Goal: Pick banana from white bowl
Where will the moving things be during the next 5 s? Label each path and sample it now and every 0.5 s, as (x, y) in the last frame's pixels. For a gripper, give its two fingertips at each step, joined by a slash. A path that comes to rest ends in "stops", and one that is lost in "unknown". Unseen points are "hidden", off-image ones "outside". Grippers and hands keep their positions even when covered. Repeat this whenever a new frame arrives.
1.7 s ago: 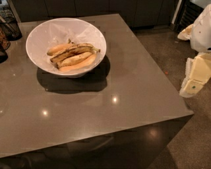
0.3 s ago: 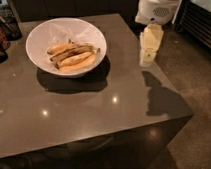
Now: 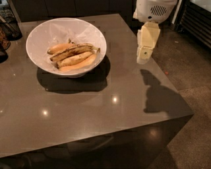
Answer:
robot gripper: (141, 62)/(135, 17) (128, 53)/(122, 10) (119, 49)/(113, 7) (111, 47)/(107, 7) (104, 47)/(101, 8) (97, 47)/(96, 9) (90, 47)/(91, 12) (83, 46)/(85, 15) (79, 46)/(82, 20) (78, 48)/(82, 26) (79, 51)/(82, 32)

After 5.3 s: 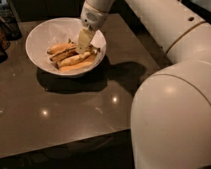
brown-spotted banana: (74, 51) (74, 52) (74, 52) (74, 52) (76, 51) (79, 49) (82, 47) (82, 47) (80, 46) (79, 45) (77, 43)
yellow banana: (65, 48) (67, 47) (68, 46) stops
robot gripper: (80, 53)/(83, 37) (82, 52)/(85, 40) (84, 51)/(86, 42) (85, 50)/(87, 44) (87, 48)/(88, 43) (90, 45)/(90, 40) (93, 40)/(92, 35) (90, 38)/(90, 33) (83, 34)/(84, 29) (82, 32)/(82, 27) (78, 29)/(79, 24)

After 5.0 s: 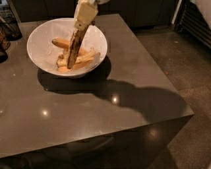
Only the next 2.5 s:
brown-spotted banana: (77, 43) (76, 45) (75, 47) (69, 53) (71, 61) (74, 66)
robot gripper: (78, 29)/(79, 24) (77, 31)/(78, 25) (76, 32)/(77, 27) (71, 36)/(73, 31) (73, 44)/(74, 38) (76, 50)/(77, 44)

